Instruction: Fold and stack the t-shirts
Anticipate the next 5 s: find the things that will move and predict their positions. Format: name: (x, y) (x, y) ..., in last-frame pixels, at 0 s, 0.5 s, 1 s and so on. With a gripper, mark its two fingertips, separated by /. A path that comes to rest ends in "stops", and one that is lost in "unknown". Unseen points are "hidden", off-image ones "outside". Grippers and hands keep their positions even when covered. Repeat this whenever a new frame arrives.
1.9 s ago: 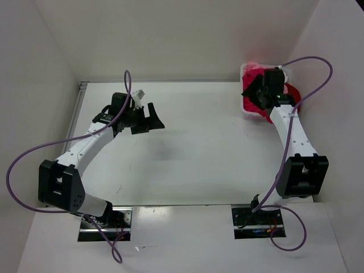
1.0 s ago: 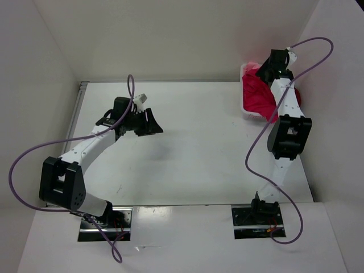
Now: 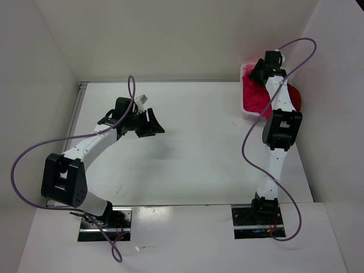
crimson t-shirt: (263, 94) (263, 93) (248, 82) (214, 101) (185, 149) (183, 153) (182, 157) (183, 160) (196, 154) (198, 153) (188, 136)
robot's left gripper: (156, 133)/(164, 131) (155, 133)/(164, 130) (156, 122)/(165, 118) (140, 112)/(149, 105) (136, 129)/(144, 123) (146, 154)/(157, 150) (154, 157)/(163, 153) (157, 153)/(165, 149) (157, 151)/(167, 147) (165, 168)/(176, 164) (163, 124)/(163, 124)
robot's right gripper: (251, 79)/(260, 84) (254, 81)/(254, 81) (256, 42)/(256, 42) (243, 4)/(243, 4) (216, 105)/(216, 105) (213, 126)/(215, 126) (191, 164)/(201, 167) (190, 151)/(190, 151) (240, 121)/(240, 121) (236, 127)/(236, 127) (219, 119)/(219, 119)

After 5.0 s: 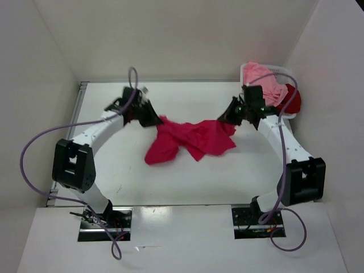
crimson t-shirt: (189, 138) (163, 98) (168, 132) (165, 133) (164, 133) (164, 133) (165, 132) (164, 132) (164, 133) (161, 129) (166, 136)
robot's left gripper: (163, 124)/(163, 124) (119, 96)/(129, 90) (119, 143)/(131, 136) (108, 151)/(113, 145) (109, 148)/(112, 144) (110, 145)/(111, 145) (106, 130)/(106, 130) (104, 127)/(104, 127) (108, 123)/(108, 123) (110, 121)/(110, 121) (107, 116)/(107, 116)
robot's right gripper: (219, 119)/(219, 119) (214, 89)/(214, 89) (216, 138)/(216, 138) (217, 142)/(217, 142) (217, 142)/(217, 142) (217, 143)/(217, 143) (217, 144)/(220, 146) (207, 161)/(213, 164) (205, 170)/(209, 173) (198, 155)/(198, 155) (206, 176)/(206, 176)

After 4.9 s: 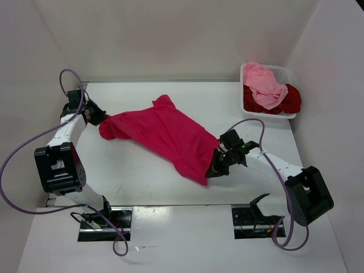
crimson t-shirt: (166, 136) (166, 137) (166, 138) (166, 139) (167, 138) (164, 128) (161, 107) (164, 92) (169, 98) (171, 60) (170, 99)
robot's left gripper: (107, 116)/(107, 116) (110, 112)/(110, 112) (114, 109)/(114, 109) (119, 119)/(119, 119) (120, 122)/(120, 122) (113, 118)/(113, 118) (83, 63)/(83, 63) (59, 30)/(59, 30) (96, 66)/(96, 66) (85, 39)/(85, 39) (105, 110)/(105, 110)
robot's right gripper: (205, 177)/(205, 177) (203, 172)/(203, 172) (198, 162)/(205, 165) (199, 187)/(204, 190) (198, 186)/(198, 186) (198, 172)/(198, 172) (226, 68)/(226, 68) (265, 23)/(265, 23) (222, 49)/(222, 49) (241, 7)/(241, 7) (223, 134)/(223, 134)

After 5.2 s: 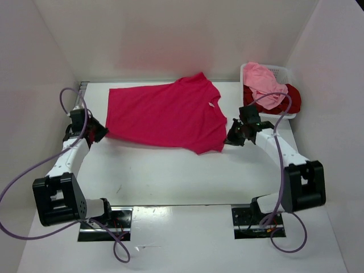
robot's left gripper: (107, 130)/(107, 130) (104, 145)/(104, 145) (106, 140)/(106, 140) (107, 132)/(107, 132) (108, 127)/(108, 127) (104, 125)/(108, 118) (103, 137)/(104, 137) (106, 144)/(107, 142) (106, 140)/(106, 140) (103, 140)/(103, 140) (101, 140)/(101, 140)
robot's right gripper: (224, 142)/(224, 142) (224, 153)/(224, 153) (220, 130)/(220, 130) (216, 113)/(216, 113) (214, 103)/(214, 103) (211, 98)/(213, 99) (220, 114)/(220, 114) (219, 126)/(225, 129) (213, 118)/(219, 120) (214, 116)/(214, 116) (214, 116)/(217, 117)

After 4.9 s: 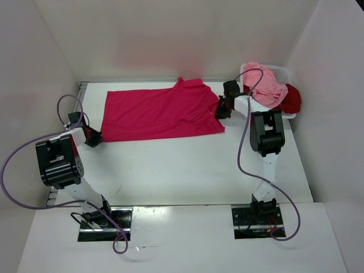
crimson t-shirt: (164, 113) (164, 113) (164, 113) (164, 112) (164, 112) (164, 112) (164, 112) (164, 113) (167, 125) (169, 127) (169, 127)
robot's left gripper: (101, 140)/(101, 140) (101, 140)/(101, 140) (102, 140)/(102, 140) (100, 139)/(100, 139) (100, 139)/(100, 139) (100, 139)/(100, 139) (100, 139)/(100, 139) (98, 139)/(98, 139) (98, 151)/(98, 151) (86, 155)/(97, 141) (139, 137)/(139, 137)
robot's right gripper: (215, 117)/(216, 118) (215, 114)/(221, 117) (218, 125)/(218, 125) (218, 123)/(224, 125) (218, 133)/(221, 134) (220, 130)/(223, 132) (222, 131)/(222, 131) (225, 133)/(225, 133) (231, 151)/(231, 151) (231, 140)/(236, 144) (196, 140)/(198, 141)

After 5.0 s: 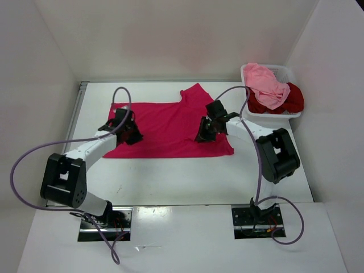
robot's left gripper: (142, 139)/(142, 139) (153, 150)/(153, 150) (150, 154)/(150, 154) (149, 154)/(149, 154) (147, 152)/(147, 152) (146, 147)/(146, 147) (147, 145)/(147, 145) stops
robot's right gripper: (195, 140)/(198, 141) (192, 138)/(197, 140) (195, 139)/(195, 139) (188, 125)/(189, 126) (190, 122)/(194, 123) (199, 133)/(199, 133) (194, 124)/(194, 124) (191, 122)/(195, 123) (189, 129)/(193, 130) (187, 125)/(187, 125) (181, 125)/(189, 126)

